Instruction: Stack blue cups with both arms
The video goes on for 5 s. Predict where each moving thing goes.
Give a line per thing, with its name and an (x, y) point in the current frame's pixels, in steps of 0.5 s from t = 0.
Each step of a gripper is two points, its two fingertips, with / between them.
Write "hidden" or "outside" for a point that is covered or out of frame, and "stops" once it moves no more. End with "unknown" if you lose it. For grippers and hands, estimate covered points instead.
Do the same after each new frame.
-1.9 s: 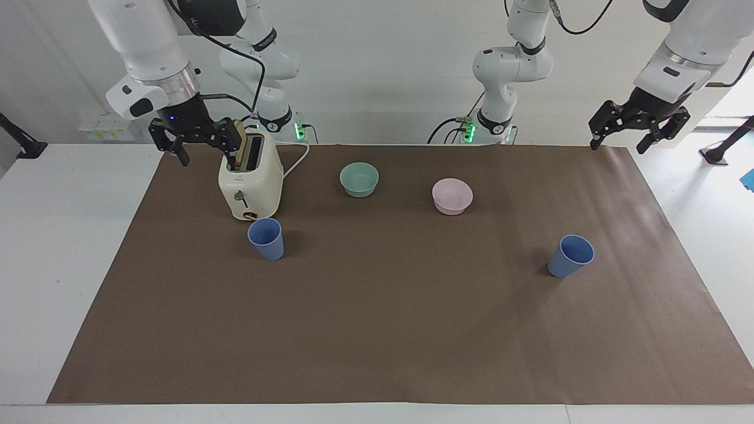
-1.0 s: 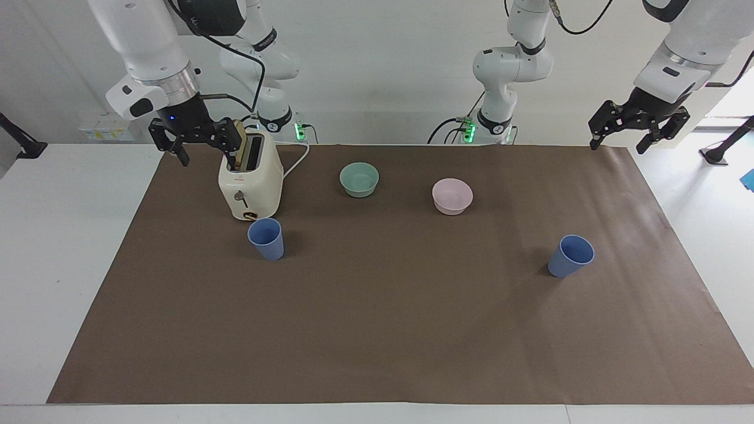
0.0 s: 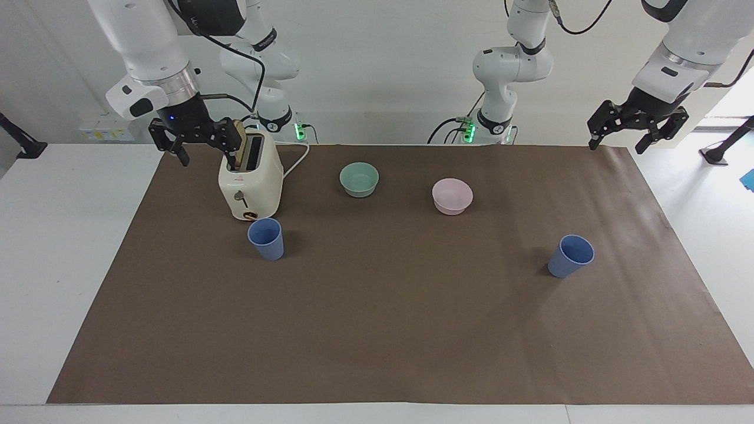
blue cup: (571, 256) (571, 256) (571, 256) (571, 256) (571, 256) (571, 256) (571, 256) (571, 256) (571, 256) (574, 253) (531, 247)
robot's left gripper: (595, 147)/(638, 150) (596, 149)/(640, 152) (597, 158)/(641, 162) (596, 174)/(638, 179) (589, 194)/(629, 198) (586, 213)/(622, 216) (579, 242)/(612, 245) (580, 250)/(603, 252) (580, 253)/(597, 254) (590, 254)/(591, 254) (557, 244)/(559, 244)

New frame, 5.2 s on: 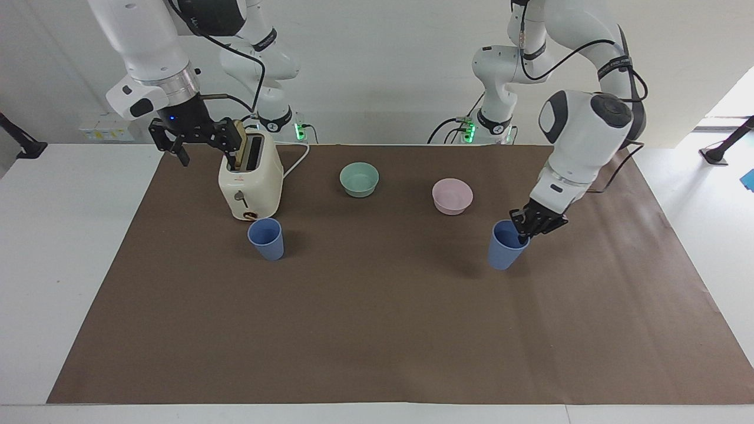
blue cup: (508, 244) (439, 246) (414, 244) stops
blue cup: (266, 238) (266, 238) (266, 238) (266, 238) (266, 238) (266, 238) (266, 238) (268, 238) (280, 236) (322, 223) (386, 217)
robot's left gripper: (522, 242)/(523, 242) (454, 244)/(455, 244) (427, 242)/(429, 242) (422, 242)/(447, 242) (476, 220)/(512, 223) (544, 188)/(583, 191) (587, 167)/(629, 169) (599, 166)/(643, 168) (593, 157)/(635, 159) stops
robot's right gripper: (189, 163)/(231, 163) (188, 163)/(231, 163) (188, 163)/(231, 163) (186, 164)/(228, 164) (194, 190)/(235, 190) (219, 226)/(255, 225) (232, 240)/(265, 240) (248, 244)/(260, 244) (260, 239)/(261, 239) (304, 224)/(306, 223) (371, 215)/(372, 215)

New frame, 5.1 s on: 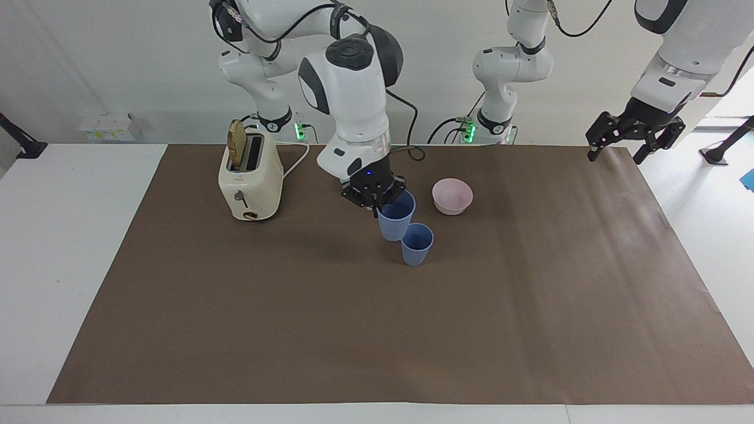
blue cup: (396, 216) (420, 226) (423, 232) (422, 229) (419, 229) (415, 237) stops
robot's right gripper: (378, 216)/(380, 216) (403, 226)/(405, 226) (406, 231)/(407, 231) (406, 228)/(408, 227) (406, 227)/(407, 227) (399, 233)/(415, 232) (360, 213)/(399, 212) (248, 171)/(294, 171) (178, 162)/(225, 164) (200, 166)/(245, 166) (197, 166)/(242, 167)

